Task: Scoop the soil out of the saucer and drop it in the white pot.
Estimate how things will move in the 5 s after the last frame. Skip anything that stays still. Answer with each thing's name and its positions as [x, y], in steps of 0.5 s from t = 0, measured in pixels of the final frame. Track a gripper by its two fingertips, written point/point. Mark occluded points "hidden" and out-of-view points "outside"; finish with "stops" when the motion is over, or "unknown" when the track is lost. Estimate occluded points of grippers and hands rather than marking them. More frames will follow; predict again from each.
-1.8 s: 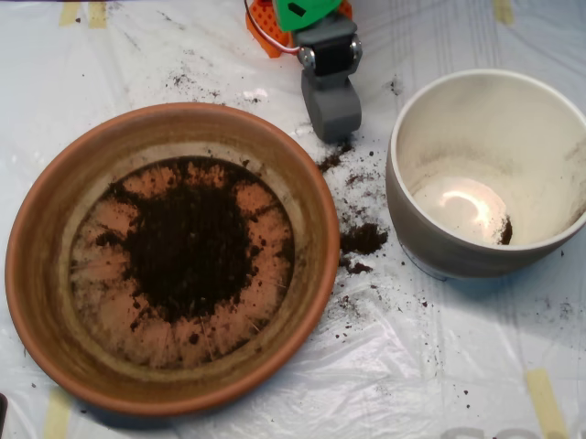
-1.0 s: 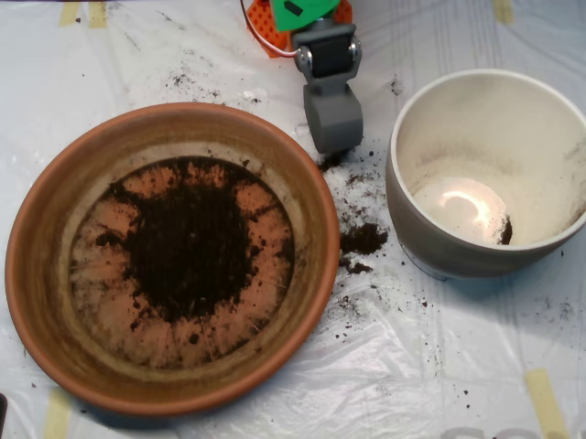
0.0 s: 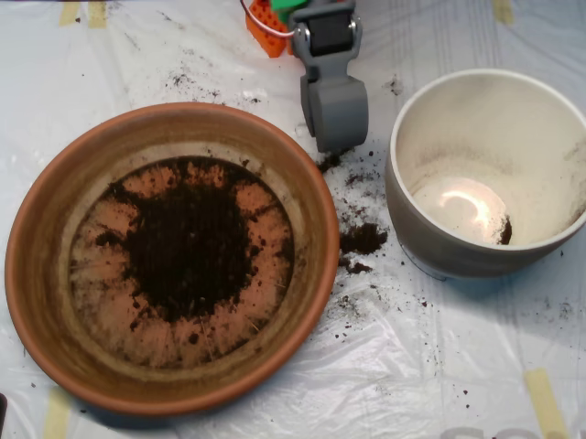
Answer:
gripper: [339, 142]/[342, 143] [325, 103]/[331, 98] [243, 135]/[222, 151] [244, 164]/[218, 208] [227, 187]/[196, 249] [233, 202]/[212, 292] [228, 223]/[214, 299] [232, 225]/[226, 278] [225, 240]/[220, 274] [219, 245]/[218, 247] [242, 220]/[241, 221]

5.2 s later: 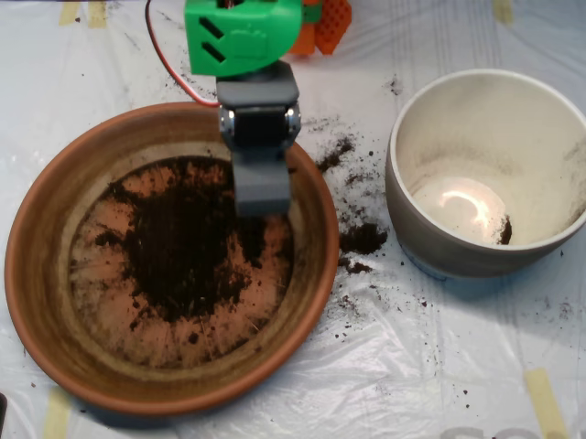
gripper: [260, 204]/[260, 205] [352, 154]/[353, 155] [477, 155]/[479, 155] [496, 149]/[567, 171] [483, 135]/outside [462, 126]/[558, 162] [343, 127]/[368, 178] [274, 156]/[282, 178] [202, 177]/[164, 203] [217, 190]/[173, 259] [206, 210]/[164, 290]

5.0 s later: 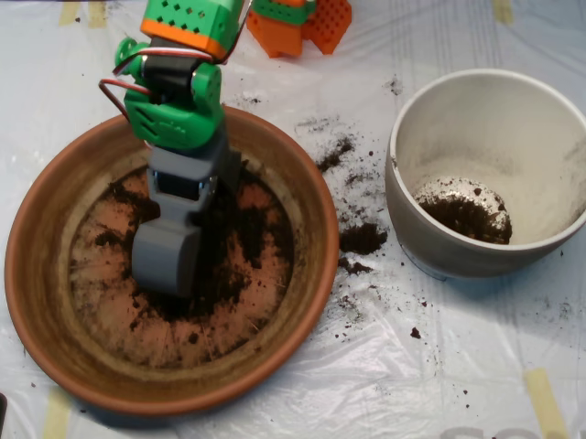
gripper: [206, 210]/[164, 290] [210, 218]/[182, 290] [201, 229]/[199, 233] [184, 237]/[184, 238] [222, 212]/[221, 213] [380, 105]/[381, 105] [451, 88]/[452, 89] [489, 129]/[490, 130] [500, 132]/[569, 160] [491, 125]/[564, 159] [409, 145]/[448, 192]

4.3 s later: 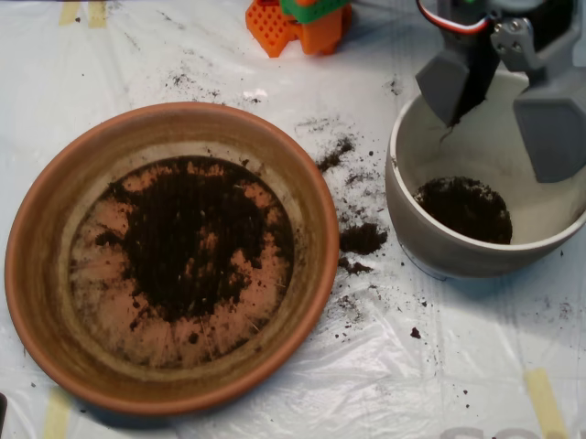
gripper: [495, 127]/[569, 158] [469, 136]/[531, 176] [319, 155]/[321, 208] [180, 190]/[138, 255] [170, 185]/[119, 238] [172, 194]/[123, 251] [163, 213]/[135, 247] [186, 217]/[186, 218] [203, 214]/[203, 215] [255, 183]/[254, 184] [336, 155]/[337, 155]

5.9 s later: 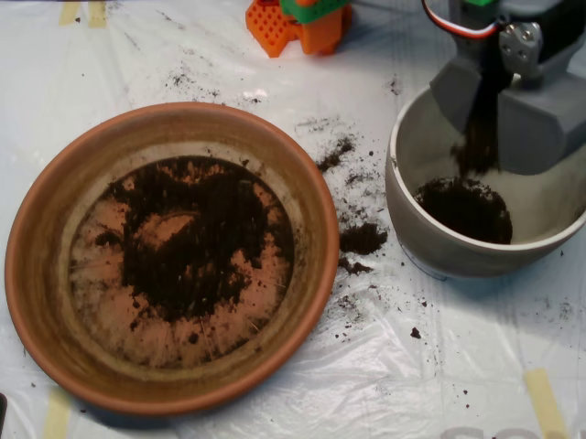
gripper: [511, 137]/[538, 149] [494, 134]/[560, 170] [473, 138]/[548, 183] [458, 118]/[522, 161] [286, 199]/[275, 272] [232, 205]/[203, 288] [226, 187]/[197, 278] [220, 199]/[203, 260] [226, 208]/[225, 210] [242, 204]/[242, 204] [301, 175]/[301, 175]

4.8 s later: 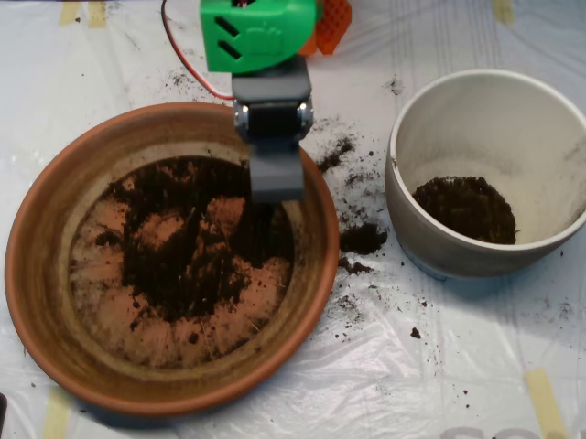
gripper: [275, 191]/[275, 191] [348, 149]/[348, 149] [454, 127]/[454, 127] [500, 142]/[549, 164] [490, 127]/[572, 162] [430, 121]/[485, 160] [273, 194]/[257, 267] [212, 194]/[173, 281] [208, 197]/[172, 295] [193, 207]/[160, 305] [189, 217]/[167, 289]

